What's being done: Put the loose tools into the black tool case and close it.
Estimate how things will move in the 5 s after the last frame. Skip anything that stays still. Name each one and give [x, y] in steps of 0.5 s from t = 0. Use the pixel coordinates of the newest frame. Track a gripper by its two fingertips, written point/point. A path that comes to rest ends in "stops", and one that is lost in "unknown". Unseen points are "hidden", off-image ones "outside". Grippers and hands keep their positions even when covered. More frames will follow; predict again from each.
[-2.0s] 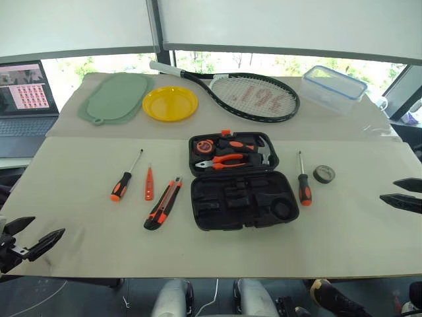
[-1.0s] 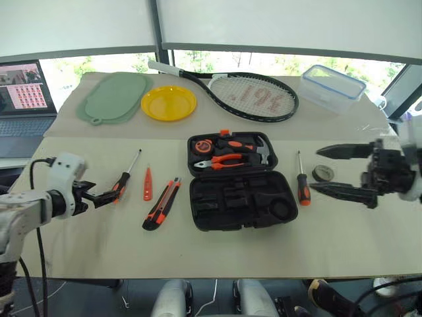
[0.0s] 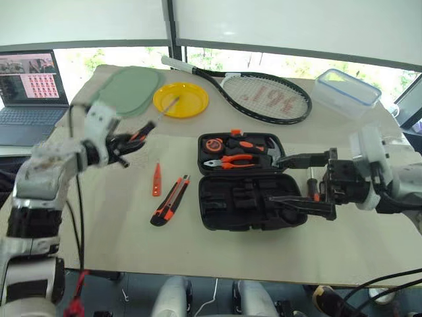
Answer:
black and orange screwdriver: [151, 124] [235, 172] [237, 185] [238, 180] [237, 178] stops
left gripper: [138, 135]/[145, 142] [217, 172]/[215, 178] [220, 184]/[218, 191] [222, 179]/[220, 186] [224, 166]/[222, 183] [229, 172]/[226, 176] [230, 174]/[228, 178] [230, 173]/[228, 178] [230, 172]/[228, 178] [201, 149]/[206, 177] [207, 159]/[210, 195]
right gripper: [274, 162]/[268, 198] [297, 167]/[287, 199] [303, 169]/[290, 200] [303, 167]/[289, 198] [303, 169]/[289, 199] [303, 169]/[289, 200] [306, 172]/[291, 201] [316, 174]/[299, 200] [327, 177]/[308, 200] [398, 223]/[369, 236] [359, 201]/[332, 211]

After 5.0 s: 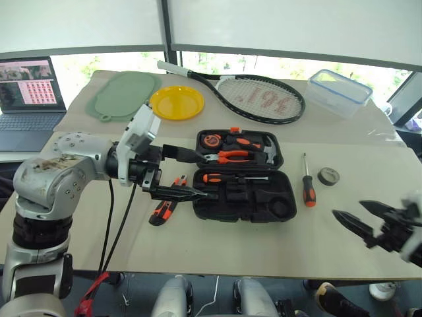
black and orange screwdriver: [310, 182] [310, 182] [294, 155] [257, 168] [248, 184] stops
left gripper: [207, 159]/[210, 195] [206, 154]/[210, 190] [191, 169]/[195, 203] [185, 175]/[189, 209] [188, 174]/[193, 207] [189, 172]/[195, 206] [188, 168]/[195, 202] [189, 169]/[196, 202] [156, 172]/[169, 198] [71, 216]/[98, 228] [124, 172]/[147, 178]
right gripper: [359, 201]/[332, 211] [320, 196]/[299, 197] [309, 166]/[297, 172] [277, 171]/[276, 181] [269, 177]/[270, 190] [262, 166]/[260, 187] [249, 175]/[247, 181] [245, 181]/[245, 186] [252, 153]/[251, 162] [251, 159]/[253, 194] [248, 159]/[246, 194]

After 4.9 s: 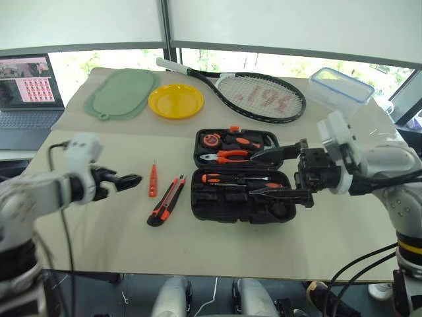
orange voltage tester pen: [154, 180] [154, 180] [154, 180] [139, 174] [186, 170] [222, 179] [228, 188] [220, 192] stops
left gripper: [117, 173]/[142, 178] [150, 170]/[164, 179] [154, 176]/[160, 181] [138, 173]/[142, 178] [183, 169]/[182, 175] [218, 177]/[216, 184] [223, 185]/[221, 192] [216, 188]/[214, 195] [215, 184]/[215, 199] [216, 173]/[214, 179] [228, 184]/[225, 188]
right gripper: [249, 158]/[248, 193] [244, 162]/[239, 197] [247, 163]/[240, 199] [252, 169]/[246, 205] [264, 181]/[256, 214] [275, 185]/[263, 217] [276, 183]/[263, 215] [276, 181]/[261, 213] [275, 178]/[261, 209] stops

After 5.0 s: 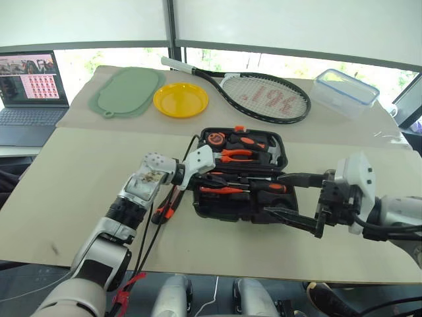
black and orange utility knife: [168, 201] [168, 201] [168, 201] [168, 201] [168, 201] [168, 195] [155, 149] [216, 185] [228, 203] [226, 205] [228, 206]
left gripper: [228, 184]/[225, 188] [229, 186]/[226, 190] [208, 172]/[212, 184] [139, 183]/[156, 198] [153, 198]/[172, 213] [159, 198]/[171, 207] [146, 154]/[158, 163] [202, 181]/[201, 196] [216, 197]/[214, 209] [213, 199]/[210, 211] [219, 195]/[216, 207]
right gripper: [277, 178]/[263, 208] [275, 176]/[262, 206] [266, 177]/[255, 207] [255, 182]/[250, 215] [253, 187]/[250, 220] [253, 189]/[249, 223] [262, 182]/[254, 215] [270, 188]/[262, 219] [275, 190]/[264, 223] [276, 186]/[263, 216] [275, 183]/[262, 213]

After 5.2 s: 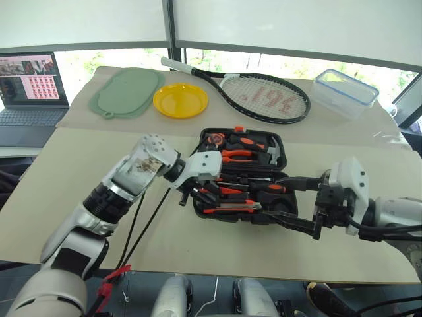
roll of black tape: [330, 177] [330, 177] [330, 177] [330, 177] [330, 177] [330, 177] [330, 177] [325, 177] [306, 183] [277, 204] [284, 209]
left gripper: [222, 194]/[219, 205] [222, 200]/[221, 205] [228, 198]/[226, 203] [230, 197]/[228, 202] [223, 166]/[220, 182] [191, 162]/[195, 193] [201, 158]/[207, 194] [199, 156]/[207, 192] [201, 156]/[209, 193] [206, 158]/[213, 194] [206, 157]/[213, 193]
right gripper: [275, 182]/[262, 212] [275, 182]/[261, 213] [274, 186]/[260, 215] [273, 186]/[259, 215] [301, 186]/[284, 211] [373, 192]/[352, 210] [328, 170]/[311, 187] [320, 173]/[312, 183] [303, 182]/[299, 188] [276, 206]/[273, 213] [282, 211]/[278, 222]

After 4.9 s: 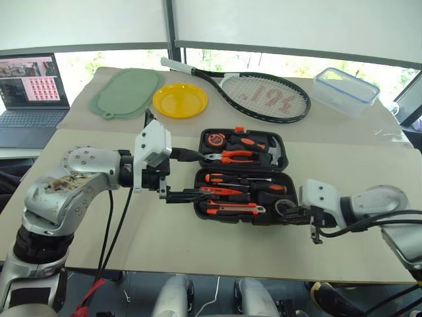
black tool case: [245, 176] [245, 176] [245, 176] [246, 177] [246, 178] [245, 178] [243, 181] [240, 196] [245, 205] stops
black and orange screwdriver: [237, 178] [237, 178] [237, 178] [239, 180] [239, 181] [238, 181] [235, 183] [232, 197] [236, 208] stops
black and orange screwdriver: [252, 187] [252, 187] [252, 187] [254, 188] [255, 188] [253, 188] [250, 191] [248, 208] [254, 217] stops
orange voltage tester pen: [222, 191] [222, 191] [222, 191] [224, 193] [225, 194] [224, 194] [221, 197] [216, 211] [221, 225] stops
black and orange utility knife: [232, 209] [232, 209] [232, 209] [235, 210] [235, 211] [235, 211] [231, 214] [224, 231] [233, 245] stops
roll of black tape: [285, 209] [282, 209] [282, 209] [285, 210] [286, 209] [285, 209] [282, 214] [280, 236] [290, 244] stops
left gripper: [206, 157]/[213, 193] [205, 157]/[212, 193] [164, 176]/[171, 186] [180, 201]/[184, 207] [190, 227]/[191, 230] [192, 202]/[193, 205] [190, 196]/[190, 199] [183, 217]/[183, 221] [189, 231]/[189, 236] [193, 206]/[193, 210] [197, 180]/[197, 184]
right gripper: [284, 211]/[279, 219] [275, 211]/[273, 234] [312, 172]/[305, 178] [294, 192]/[290, 196] [280, 215]/[278, 219] [290, 198]/[289, 202] [294, 193]/[295, 197] [295, 216]/[296, 220] [300, 217]/[301, 221] [290, 199]/[291, 203] [281, 180]/[282, 184]

